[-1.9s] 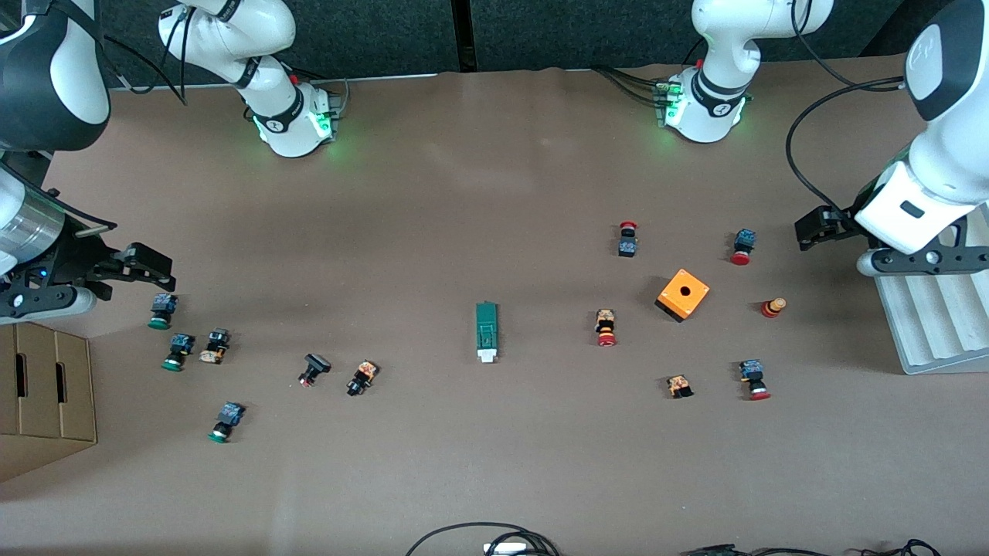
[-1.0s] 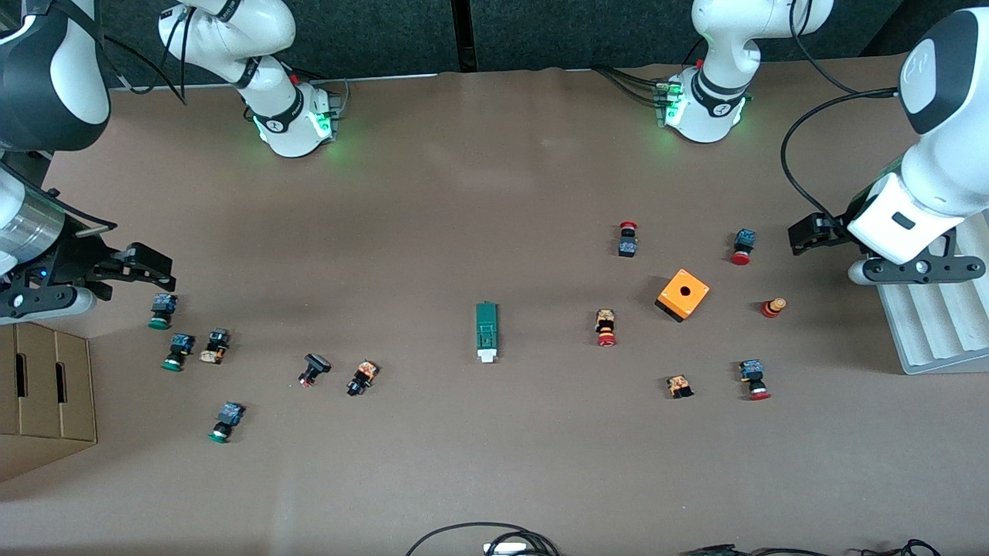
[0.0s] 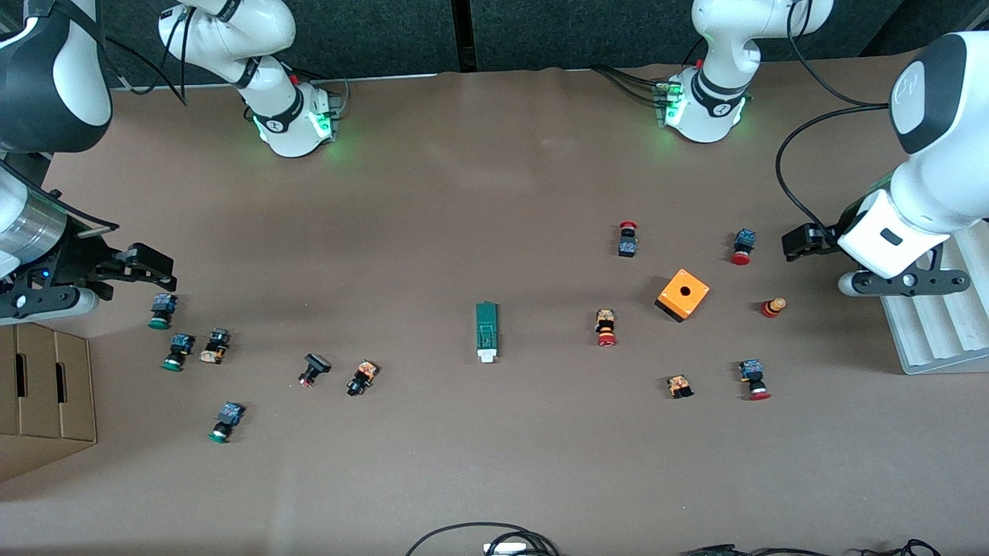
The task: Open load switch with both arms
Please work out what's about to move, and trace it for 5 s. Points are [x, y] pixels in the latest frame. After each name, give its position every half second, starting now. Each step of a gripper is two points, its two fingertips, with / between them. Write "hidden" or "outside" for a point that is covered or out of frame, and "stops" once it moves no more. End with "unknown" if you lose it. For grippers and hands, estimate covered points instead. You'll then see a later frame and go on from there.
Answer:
robot's left gripper: [790, 256]/[851, 255] [774, 262]/[833, 262] [707, 268]/[764, 262] [583, 293]/[632, 280] [527, 311]/[572, 296] [503, 321]/[548, 310] [485, 323]/[529, 315] [449, 291]/[490, 286] [463, 306]/[502, 301] [464, 312]/[503, 306] [471, 323]/[509, 318]
robot's right gripper: [113, 294]/[172, 287] [114, 294]/[173, 286] [116, 294]/[174, 286] [118, 295]/[176, 287] [127, 299]/[185, 290] [163, 305]/[217, 308] [246, 305]/[287, 330] [294, 316]/[324, 353] [350, 321]/[368, 366] [391, 315]/[398, 363] [449, 326]/[443, 373]

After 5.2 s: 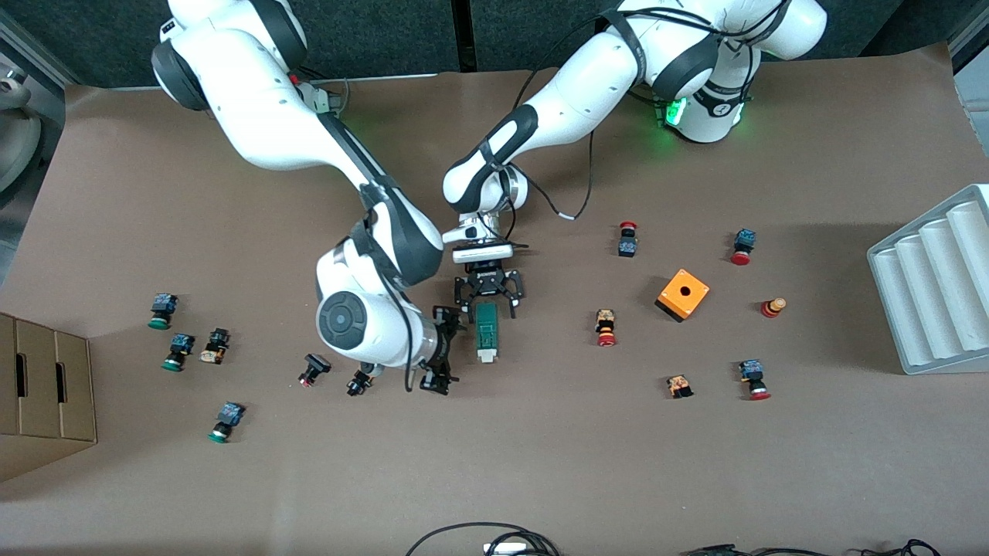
robot's right gripper: [462, 331]/[454, 377] [484, 345]/[470, 386] [491, 353]/[478, 386] [489, 341]/[479, 370] [488, 342]/[478, 371] [490, 344]/[481, 370] [495, 344]/[488, 364] stops

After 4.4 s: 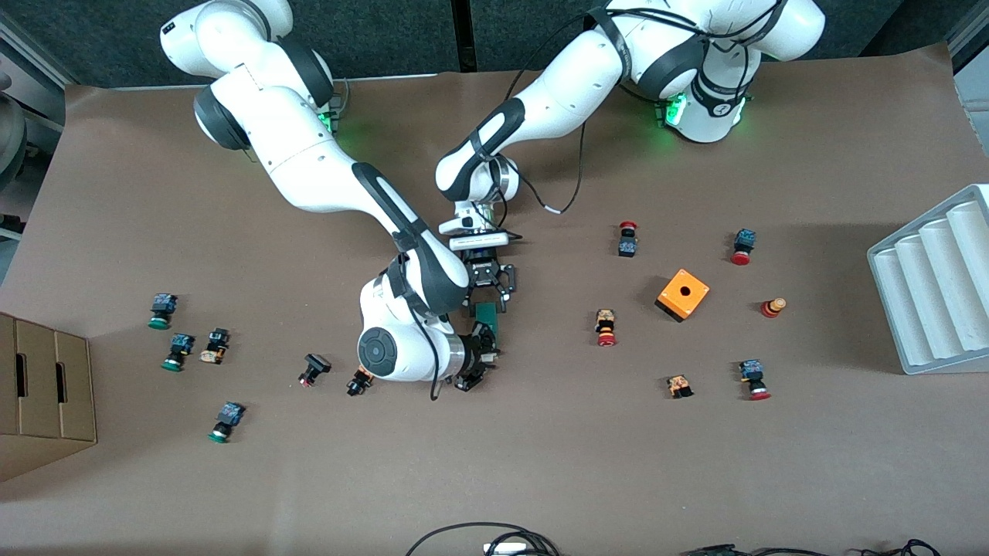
robot's right gripper: [495, 348]/[491, 361] [495, 347]/[491, 360] [494, 347]/[491, 360] [493, 345]/[489, 358] [492, 342]/[489, 355] [491, 339]/[488, 352] [493, 331]/[490, 344] [491, 328]/[489, 341] [492, 324]/[490, 337] [492, 320]/[490, 332] [492, 313]/[490, 325]

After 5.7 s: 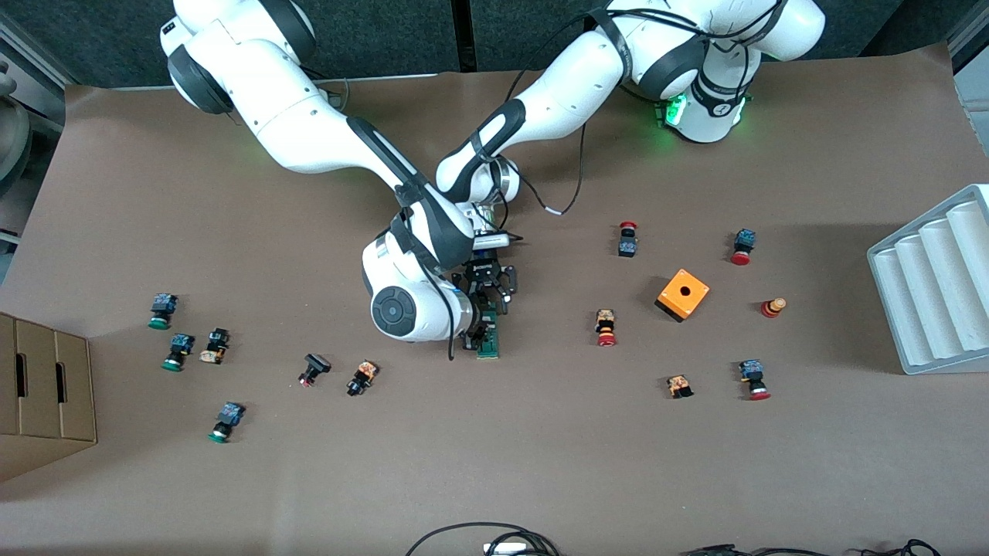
robot's left gripper: [474, 320]/[504, 316] [473, 320]/[504, 316] [473, 320]/[504, 316] [473, 320]/[504, 316] [473, 320]/[504, 316] [473, 320]/[504, 315] [467, 318]/[506, 313] [467, 316]/[506, 307] [464, 305]/[502, 297] [479, 301]/[514, 303] [510, 289]/[551, 302]
robot's right gripper: [490, 307]/[489, 319] [491, 305]/[490, 315] [488, 304]/[487, 314] [490, 303]/[489, 312] [490, 303]/[489, 315] [470, 296]/[470, 337] [386, 289]/[409, 330] [247, 283]/[289, 304] [89, 282]/[142, 280] [68, 290]/[125, 284] [74, 291]/[131, 285]

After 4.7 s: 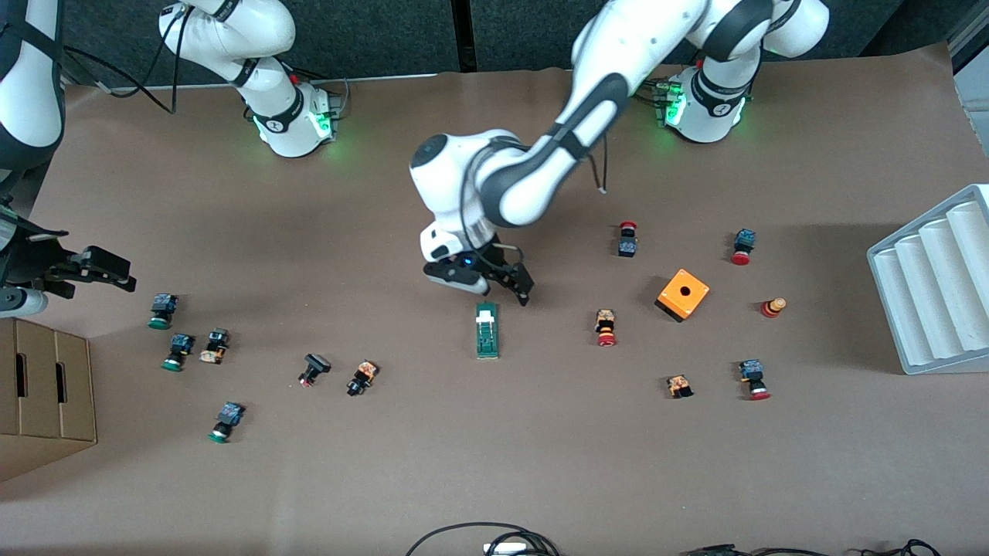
robot's left gripper: [488, 294]/[524, 303] [540, 291]/[584, 304] [649, 303]/[704, 315] [754, 289]/[816, 297] [829, 253]/[894, 260] [828, 251]/[892, 259] [826, 253]/[890, 256] [824, 252]/[886, 253] [800, 255]/[863, 255] stops

